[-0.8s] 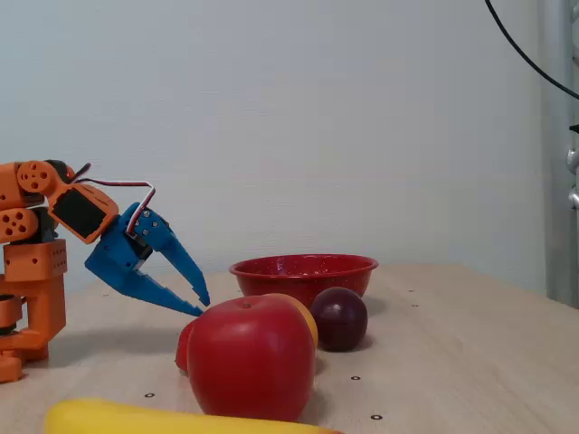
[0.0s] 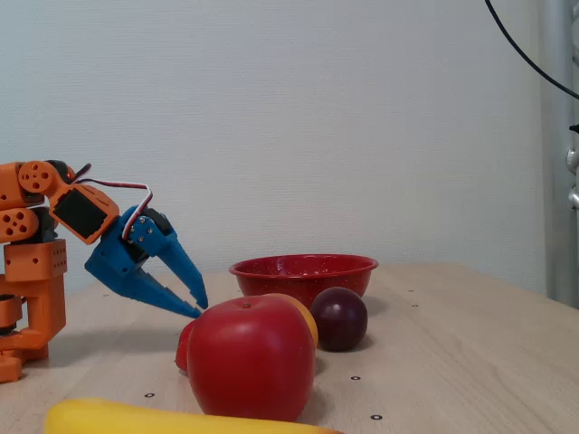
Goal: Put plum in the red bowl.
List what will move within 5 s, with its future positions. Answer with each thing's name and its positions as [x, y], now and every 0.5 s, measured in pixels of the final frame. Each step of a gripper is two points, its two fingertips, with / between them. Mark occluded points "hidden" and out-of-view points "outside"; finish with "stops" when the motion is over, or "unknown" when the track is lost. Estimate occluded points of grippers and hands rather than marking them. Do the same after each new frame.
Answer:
blue robot gripper: [201, 316]/[206, 308] [184, 274]/[191, 267] [182, 237]/[193, 231] [213, 247]/[278, 213] [249, 273]/[358, 213] [275, 306]/[394, 249] [290, 329]/[412, 277] [289, 344]/[411, 298] [297, 345]/[416, 297] [299, 344]/[414, 302] [299, 344]/[410, 309]

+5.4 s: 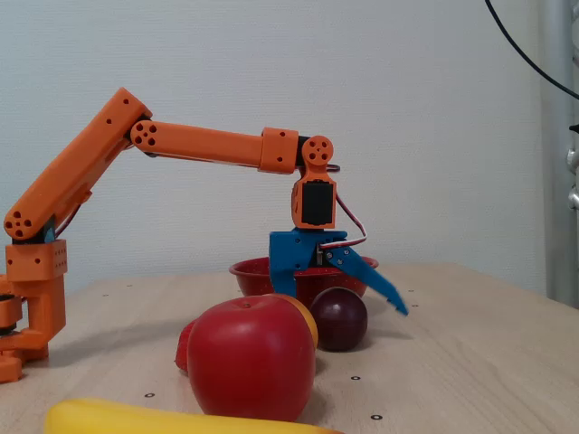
dark purple plum: [338, 319] [335, 319] [329, 316] [307, 264] [283, 203] [282, 225] [299, 247] [322, 269] [334, 284] stops
blue robot gripper: [299, 344]/[406, 315] [301, 342]/[386, 327] [297, 338]/[369, 333] [278, 290]/[347, 278] [263, 232]/[322, 207] [265, 253]/[312, 227] [269, 244]/[300, 224] [272, 228]/[287, 215] [257, 238]/[262, 229] [233, 267]/[236, 257] [224, 283]/[227, 274]

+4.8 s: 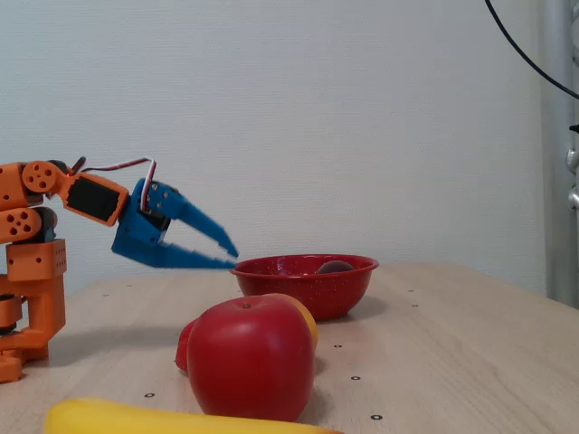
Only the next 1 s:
blue robot gripper: [235, 266]/[237, 256] [207, 309]/[211, 300] [207, 309]/[211, 300]

